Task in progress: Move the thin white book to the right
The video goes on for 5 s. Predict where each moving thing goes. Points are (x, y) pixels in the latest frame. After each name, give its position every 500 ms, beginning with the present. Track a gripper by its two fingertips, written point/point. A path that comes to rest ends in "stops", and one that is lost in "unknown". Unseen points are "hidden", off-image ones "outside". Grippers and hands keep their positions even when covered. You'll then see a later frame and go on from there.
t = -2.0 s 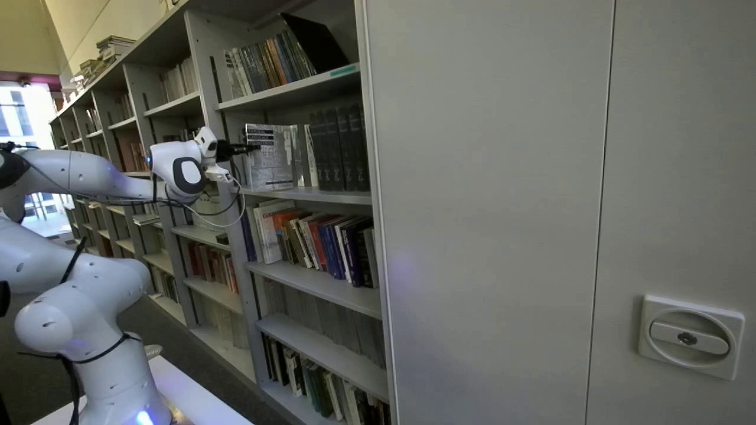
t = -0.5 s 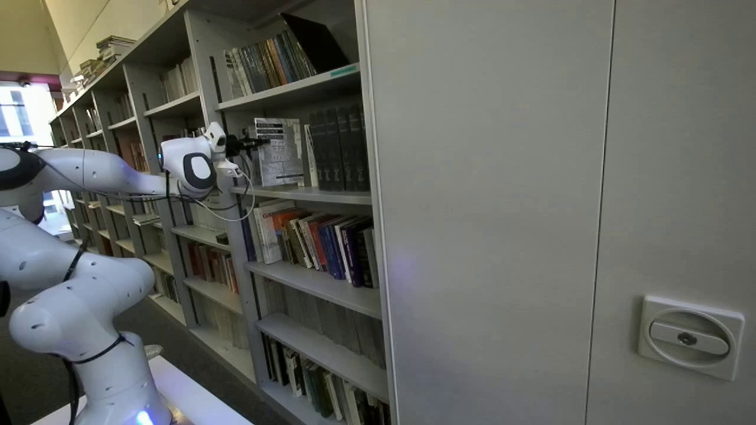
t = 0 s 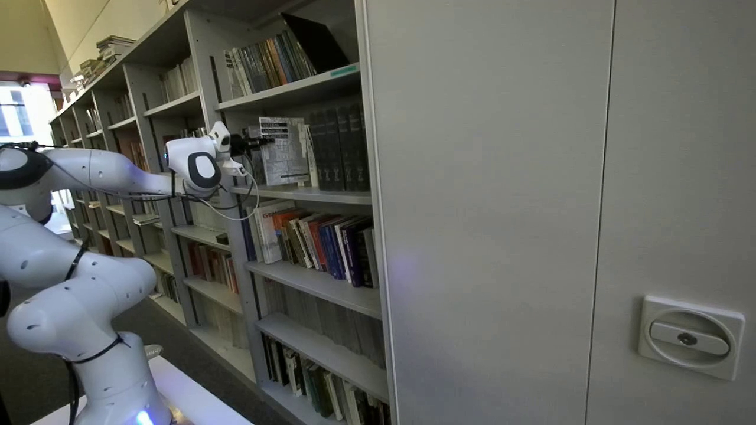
thin white book: (285, 150) (289, 149) (293, 146) (298, 145) (304, 145) (308, 146) (312, 146) (317, 146) (321, 146) stops
gripper: (273, 138)/(273, 138) (278, 136)/(278, 136) (283, 134)/(282, 134) (288, 133)/(287, 133) (294, 134)/(293, 134) (298, 132)/(297, 132) (305, 133)/(305, 133) (311, 134)/(310, 135) (315, 134)/(314, 134) stops

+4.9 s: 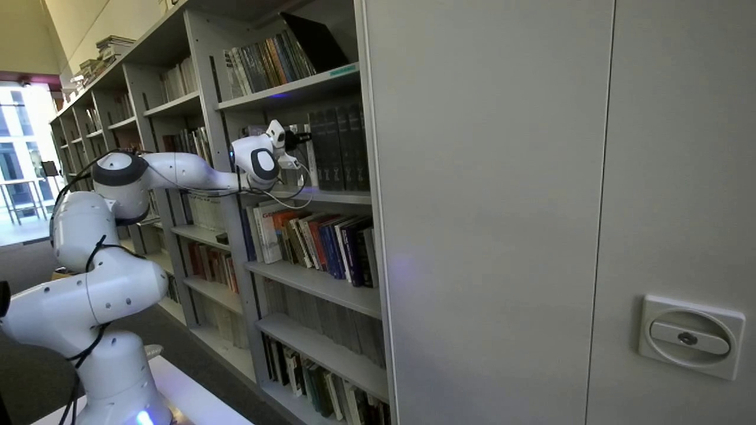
thin white book: (325, 146) (325, 146) (325, 146) (324, 149) (324, 152) (324, 153) (324, 153) (323, 153) (321, 154) (317, 155) (313, 156)
gripper: (320, 133)/(320, 133) (321, 132)/(320, 132) (321, 132)/(320, 132) (322, 131)/(317, 132) (322, 130)/(313, 132) (322, 130)/(312, 132) (322, 130)/(312, 132) (322, 129)/(314, 130) (316, 126)/(314, 127) (310, 127)/(309, 127) (303, 128)/(302, 128)

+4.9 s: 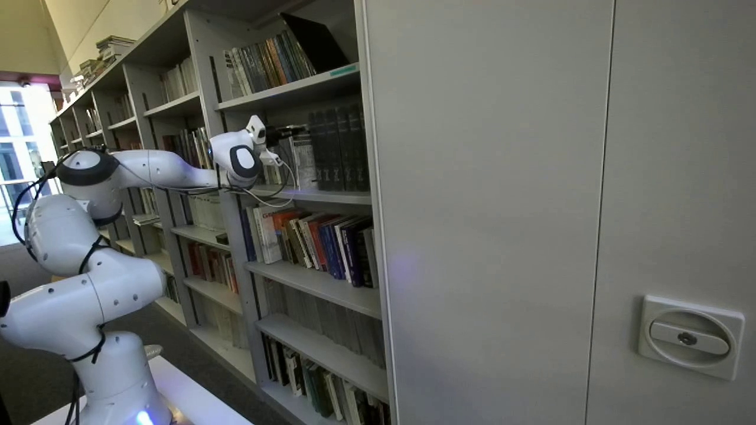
gripper: (304, 127)/(303, 128) (300, 128)/(299, 128) (304, 130)/(298, 130) (304, 137)/(295, 138) (303, 148)/(294, 149) (302, 152)/(292, 152) (300, 152)/(290, 152) (298, 151)/(293, 151) stops

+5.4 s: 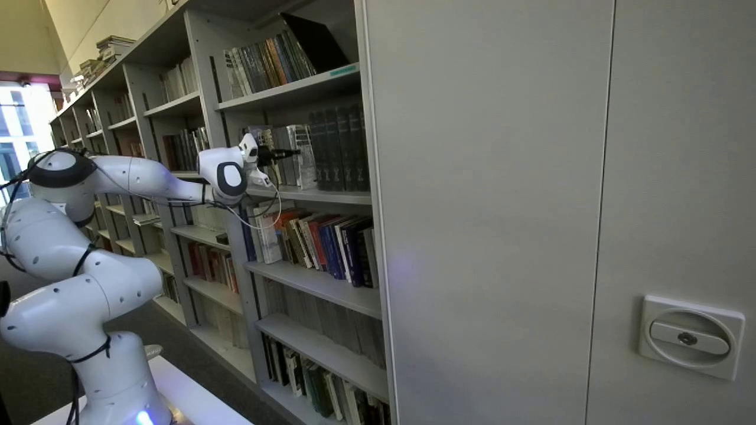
gripper: (299, 150)/(299, 150) (303, 149)/(303, 150) (305, 150)/(304, 150) (305, 150)/(304, 150) (305, 150)/(304, 150) (305, 150)/(304, 150) (305, 150)/(304, 150) (306, 149)/(303, 150) (305, 149)/(296, 150) (290, 149)/(280, 148) (275, 151)/(265, 151)

